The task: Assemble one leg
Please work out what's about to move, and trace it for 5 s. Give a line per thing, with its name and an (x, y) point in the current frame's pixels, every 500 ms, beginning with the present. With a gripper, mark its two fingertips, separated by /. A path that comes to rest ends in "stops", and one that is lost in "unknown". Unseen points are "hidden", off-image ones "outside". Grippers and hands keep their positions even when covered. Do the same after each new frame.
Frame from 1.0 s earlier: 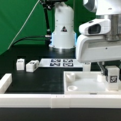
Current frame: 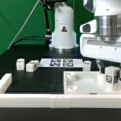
gripper: (106, 74)/(117, 76) (101, 74)/outside (101, 77)/outside (104, 77)/(117, 74) (107, 76)/(117, 75) (106, 75)/(116, 76) (108, 74)/(116, 77) (103, 74)/outside (101, 76)/outside (105, 76)/(120, 74) (108, 76)/(117, 75)

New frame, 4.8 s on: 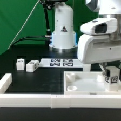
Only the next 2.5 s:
white table leg with markers: (112, 79) (110, 79) (105, 79) (102, 78) (104, 77) (104, 77)
white square tabletop: (92, 84) (90, 84) (86, 83) (83, 83) (85, 83) (85, 83)
gripper: (108, 76)/(117, 74) (106, 75)/(117, 75) (99, 74)/(109, 76) (92, 73)/(103, 77) (88, 72)/(111, 77) (90, 73)/(113, 76)

